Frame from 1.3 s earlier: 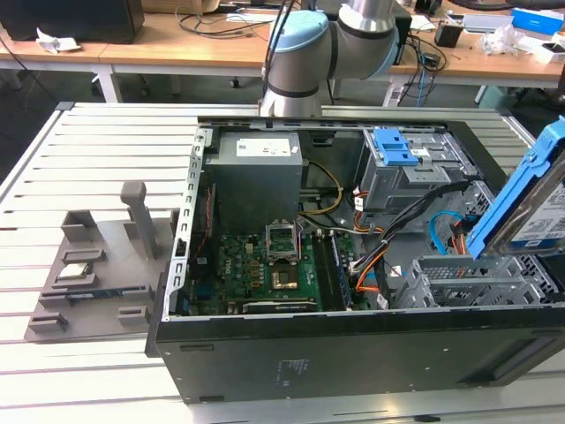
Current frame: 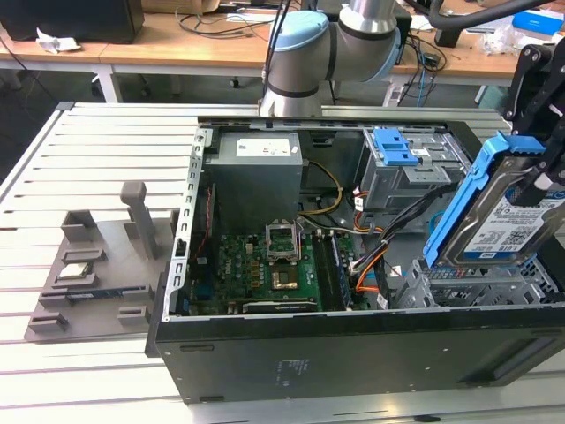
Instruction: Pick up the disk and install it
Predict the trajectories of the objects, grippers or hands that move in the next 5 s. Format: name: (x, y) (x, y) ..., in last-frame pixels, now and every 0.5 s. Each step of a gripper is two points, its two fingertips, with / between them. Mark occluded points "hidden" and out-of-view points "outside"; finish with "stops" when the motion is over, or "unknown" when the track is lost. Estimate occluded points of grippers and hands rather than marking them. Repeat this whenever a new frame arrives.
hard disk in blue caddy: (498, 204) (497, 206) (495, 208) (494, 210) (493, 212) (488, 219) (482, 229) (478, 237) (474, 242) (472, 246) (470, 249)
black robot gripper: (523, 201)/(519, 190) (521, 203)/(518, 192) (520, 206)/(516, 195) (518, 208)/(515, 197) (517, 211)/(513, 200) (511, 218)/(508, 207) (503, 229)/(499, 218) (496, 236)/(493, 225) (492, 242)/(489, 230) (489, 245)/(486, 234) (486, 249)/(484, 238)

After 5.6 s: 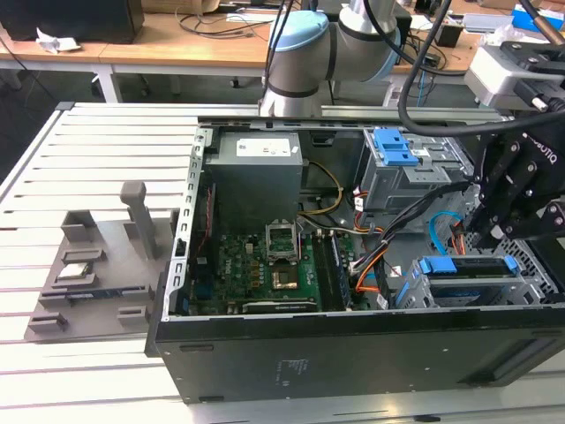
black robot gripper: (484, 246)/(472, 225) (481, 242)/(475, 231) (480, 241)/(476, 233) (480, 241)/(476, 233) (488, 240)/(483, 232) (495, 238)/(491, 230) (500, 235)/(496, 227) (504, 231)/(499, 223) (508, 227)/(503, 219) (512, 223)/(507, 215) (509, 220)/(504, 213)

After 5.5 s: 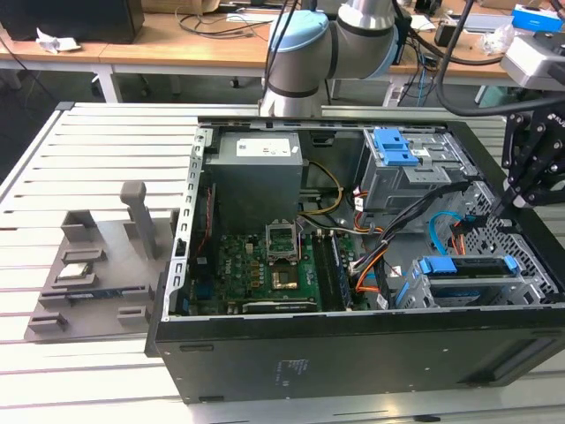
black robot gripper: (504, 218)/(499, 211) (498, 216)/(493, 208) (494, 214)/(489, 207) (494, 216)/(486, 205) (496, 220)/(483, 202) (495, 221)/(482, 203) (493, 222)/(480, 204) (492, 223)/(479, 206) (490, 226)/(477, 208) (488, 228)/(475, 210) (486, 229)/(473, 211)

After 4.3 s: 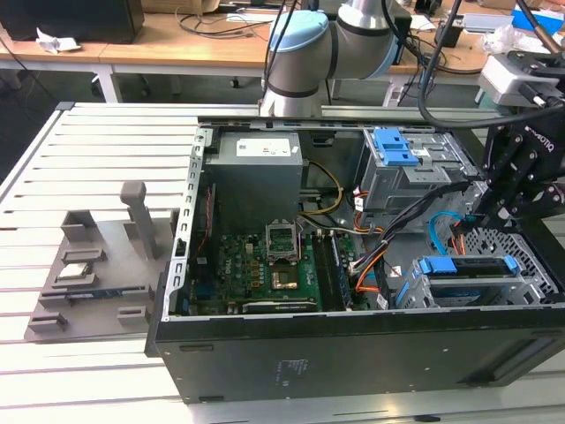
black robot gripper: (489, 227)/(476, 209) (487, 228)/(474, 211) (484, 227)/(472, 210) (481, 225)/(470, 209) (479, 225)/(469, 211) (478, 225)/(469, 212) (475, 223)/(471, 216) (475, 224)/(471, 217) (477, 228)/(473, 222) (481, 235)/(477, 229) (484, 241)/(479, 235)

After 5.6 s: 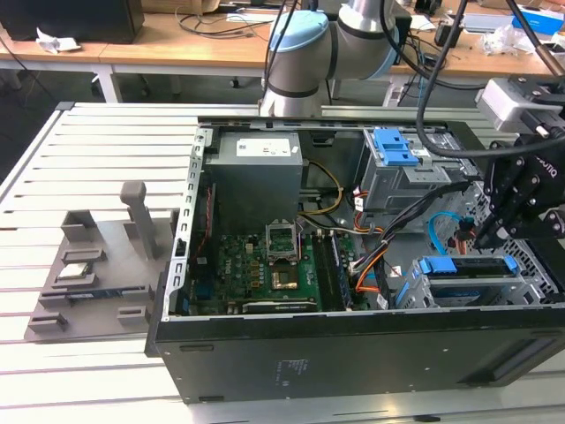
black robot gripper: (486, 246)/(482, 239) (486, 250)/(482, 244) (487, 254)/(483, 248) (489, 256)/(484, 250) (489, 258)/(485, 252) (489, 259)/(485, 252) (490, 260)/(485, 253) (490, 261)/(485, 254) (495, 253)/(490, 246) (503, 239)/(498, 232) (510, 225)/(505, 217)

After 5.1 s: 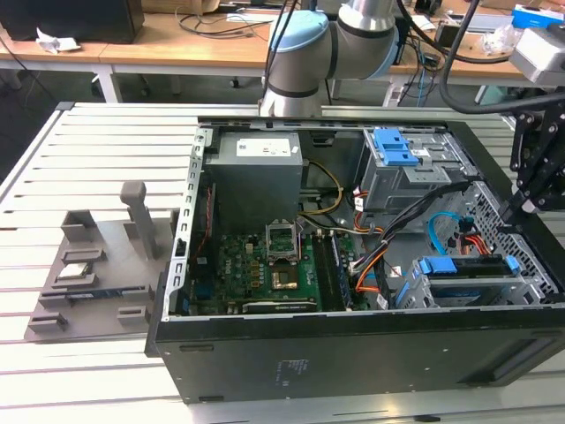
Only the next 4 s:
black robot gripper: (512, 222)/(507, 215) (513, 221)/(507, 214) (510, 220)/(505, 213) (498, 218)/(493, 211) (490, 222)/(485, 215) (485, 230)/(481, 223) (480, 238)/(476, 231) (475, 246)/(471, 238) (471, 252)/(467, 245)

